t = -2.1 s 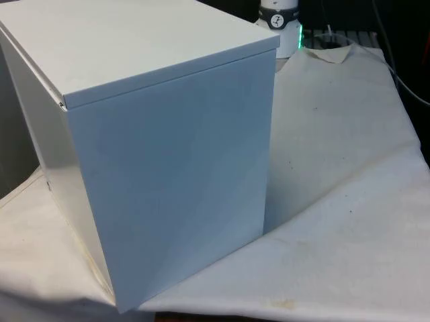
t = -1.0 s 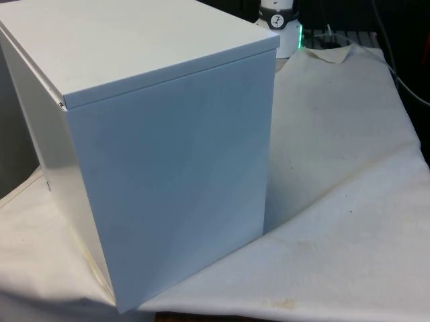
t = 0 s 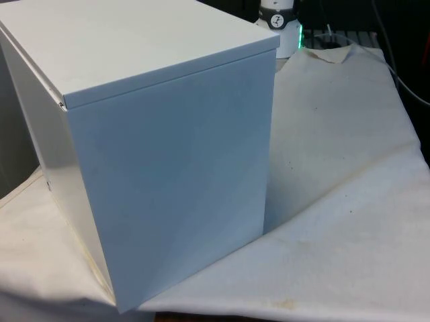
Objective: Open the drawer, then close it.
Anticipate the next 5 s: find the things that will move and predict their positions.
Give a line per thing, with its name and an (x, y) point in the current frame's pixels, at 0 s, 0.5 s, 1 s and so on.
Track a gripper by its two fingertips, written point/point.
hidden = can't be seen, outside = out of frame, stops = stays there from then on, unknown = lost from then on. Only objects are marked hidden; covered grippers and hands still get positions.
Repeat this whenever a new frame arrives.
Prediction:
black robot gripper: (296, 15)/(242, 9) (295, 14)/(241, 9) (293, 13)/(240, 8) (287, 13)/(236, 7) (282, 14)/(232, 7) (279, 20)/(229, 11) (273, 23)/(224, 13) (267, 24)/(218, 12) (261, 25)/(214, 12) (261, 26)/(215, 12) (268, 25)/(221, 11)

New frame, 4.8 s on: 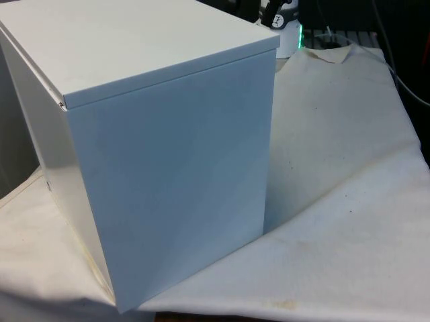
black robot gripper: (265, 26)/(219, 12) (271, 23)/(224, 9) (264, 21)/(219, 6) (268, 27)/(224, 11) (267, 29)/(225, 12) (264, 29)/(229, 15) (261, 31)/(235, 20) (248, 34)/(235, 28) (235, 36)/(229, 32) (228, 35)/(222, 32) (225, 35)/(218, 32)

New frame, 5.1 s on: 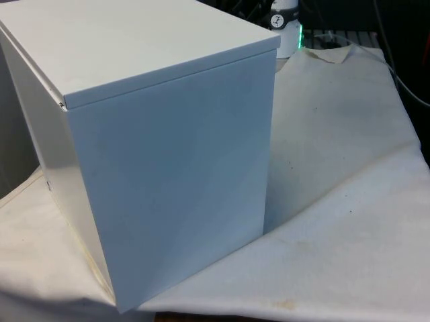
white drawer: hidden hidden (161, 52) (169, 51) (176, 49) (184, 48) (192, 48) (201, 47) (214, 45) (223, 44) (238, 42)
black robot gripper: (224, 35)/(218, 32) (227, 36)/(220, 32) (231, 36)/(224, 33) (236, 34)/(230, 31) (242, 32)/(235, 29) (248, 32)/(241, 29) (254, 32)/(247, 28) (261, 31)/(254, 27) (270, 29)/(263, 25) (277, 27)/(270, 24) (288, 25)/(282, 22)

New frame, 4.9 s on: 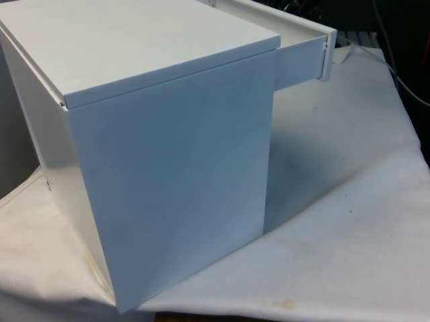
white drawer: (235, 42) (251, 40) (263, 38) (266, 43) (264, 49) (261, 56) (261, 56) (261, 56) (260, 56) (260, 52) (259, 48)
black robot gripper: (286, 26)/(279, 22) (298, 23)/(291, 19) (308, 22)/(301, 19) (309, 31)/(302, 28) (311, 43)/(304, 40) (316, 56)/(309, 53) (323, 63)/(317, 60) (317, 63)/(310, 60) (308, 54)/(302, 51) (304, 47)/(298, 44) (300, 40)/(294, 37)

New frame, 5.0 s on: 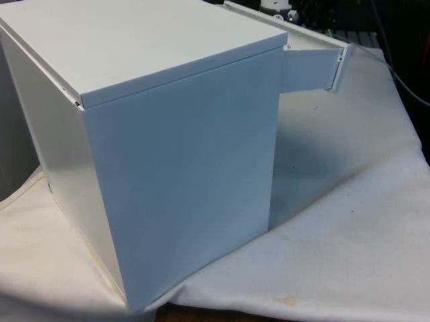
white drawer: (259, 48) (245, 41) (226, 39) (199, 44) (177, 49) hidden hidden hidden hidden hidden hidden
black robot gripper: (300, 40)/(294, 37) (292, 26)/(285, 23) (278, 23)/(271, 19) (258, 28)/(251, 25) (243, 33)/(236, 30) (232, 36)/(225, 33) (225, 36)/(218, 33) (230, 35)/(223, 32) (241, 25)/(235, 21) (252, 17)/(245, 14) (261, 11)/(255, 8)

